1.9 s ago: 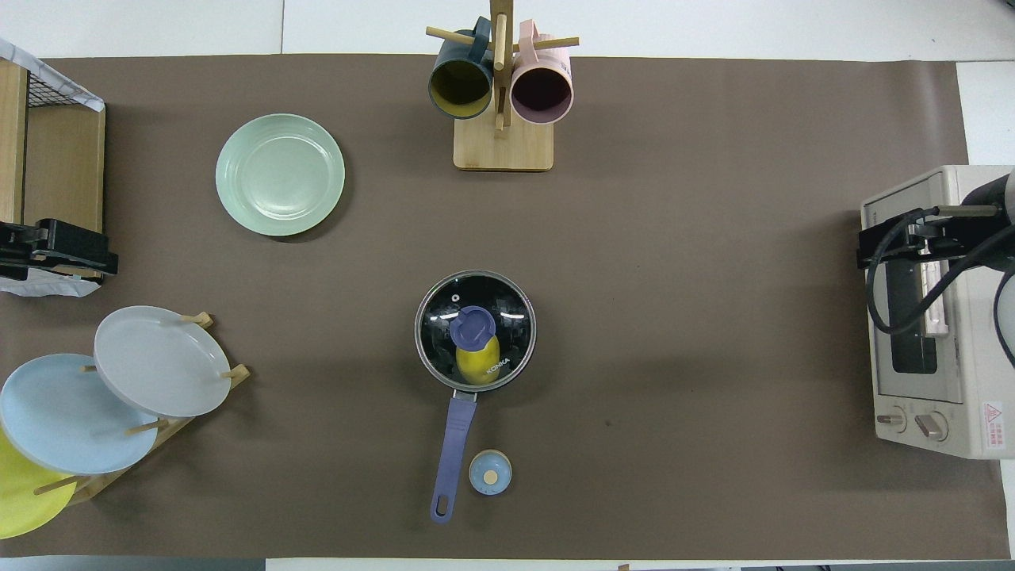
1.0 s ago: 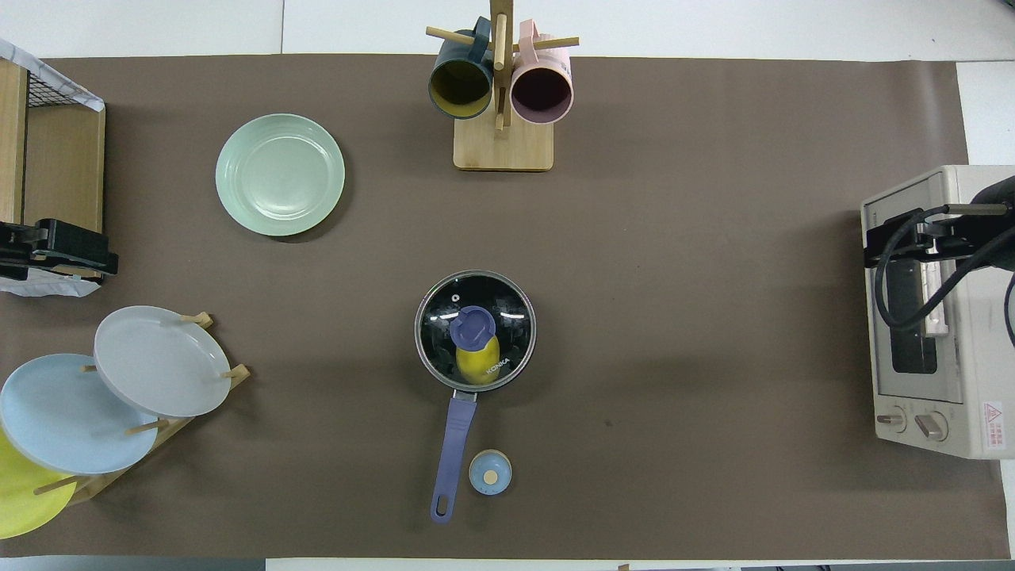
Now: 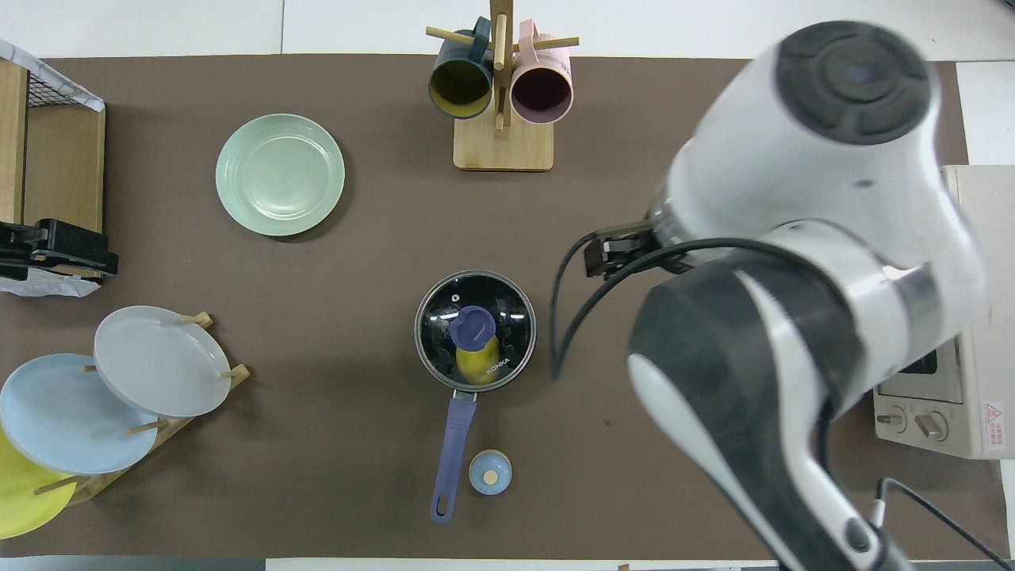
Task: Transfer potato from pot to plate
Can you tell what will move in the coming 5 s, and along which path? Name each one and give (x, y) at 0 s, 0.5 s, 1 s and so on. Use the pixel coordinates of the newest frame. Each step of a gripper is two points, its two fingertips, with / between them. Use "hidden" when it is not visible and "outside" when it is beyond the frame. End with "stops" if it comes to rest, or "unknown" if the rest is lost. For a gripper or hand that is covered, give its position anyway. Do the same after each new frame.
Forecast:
glass lid with blue knob: (474, 330) (474, 330) (474, 330) hidden (474, 330) (474, 330) (498, 304) (644, 247) (734, 260) (741, 278) (736, 281)
robot's left gripper: (106, 262)/(21, 268) (106, 262)/(21, 268) (106, 262)/(21, 268) (106, 262)/(21, 268) (106, 262)/(21, 268) (108, 262)/(23, 268) (111, 262)/(26, 268) (199, 270)/(116, 267) (439, 326)/(367, 331) (494, 343)/(432, 349) (508, 344)/(451, 353)
robot's right gripper: (677, 264)/(598, 275) (528, 303)/(457, 312) (507, 318)/(441, 330) (502, 324)/(441, 338) (499, 324)/(446, 338) (493, 325)/(452, 336) (526, 283)/(482, 293) (659, 224)/(614, 239) (785, 241)/(746, 256) (780, 272)/(728, 292) (835, 242)/(768, 260)

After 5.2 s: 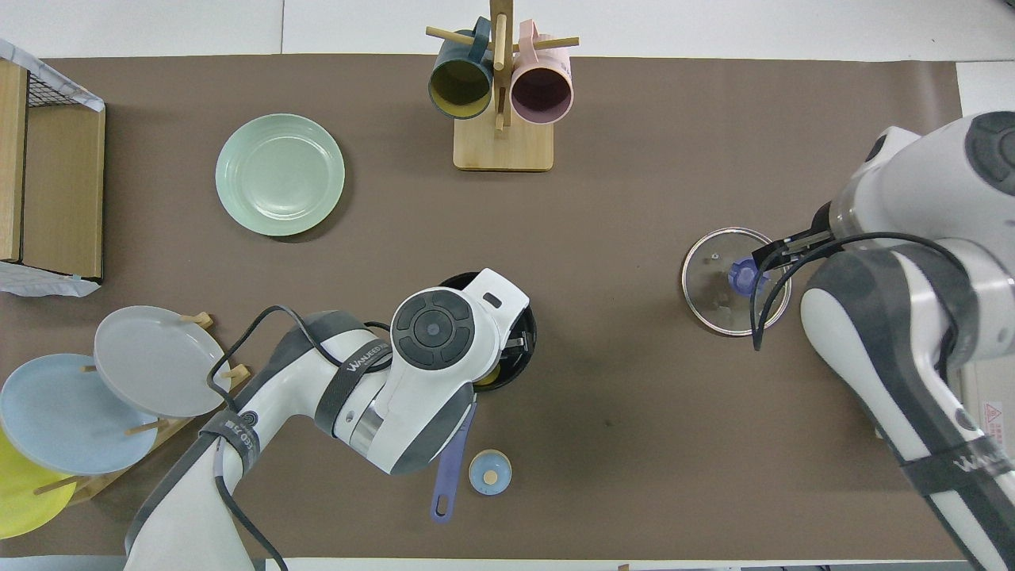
yellow potato: (477, 354) (477, 354) hidden hidden (474, 335) (338, 254) (253, 179) (257, 167) (265, 173) stops
robot's left gripper: (511, 347)/(454, 355) (513, 351)/(457, 358) (511, 352)/(461, 359) (502, 350)/(467, 354) (489, 330)/(452, 336) (352, 233)/(308, 247) (246, 163)/(208, 170) (272, 167)/(236, 169) (280, 174)/(238, 177) (220, 153)/(151, 160) (79, 233)/outside
robot's right gripper: (886, 235)/(808, 252) (951, 263)/(864, 272) (949, 282)/(862, 288) (949, 278)/(864, 283) (965, 274)/(878, 276) (971, 276)/(886, 276) stops

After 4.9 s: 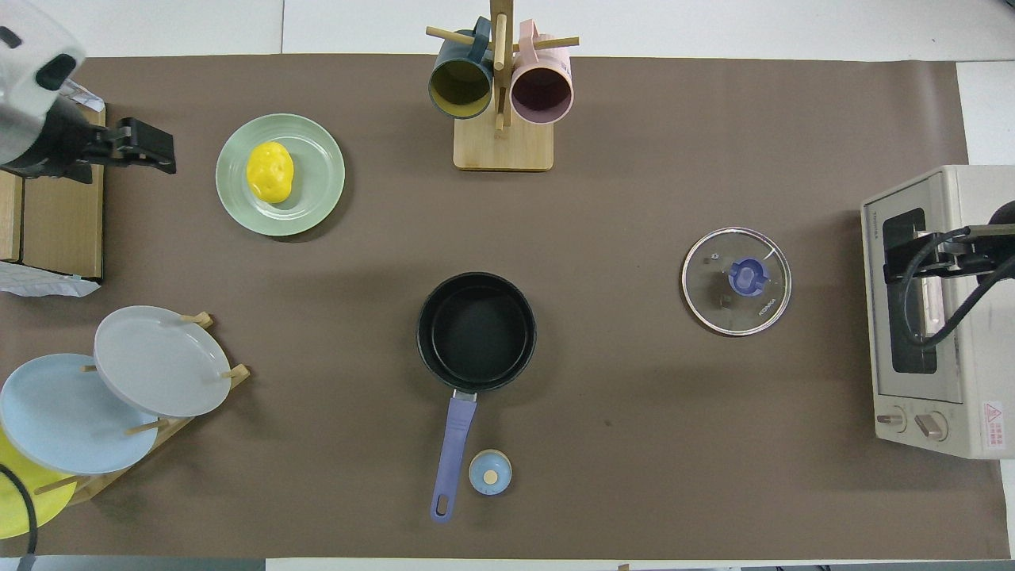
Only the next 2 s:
robot's left gripper: (95, 207)/(2, 220) (108, 297)/(16, 310) (82, 257)/outside (98, 251)/(4, 263) (104, 272)/(9, 284)

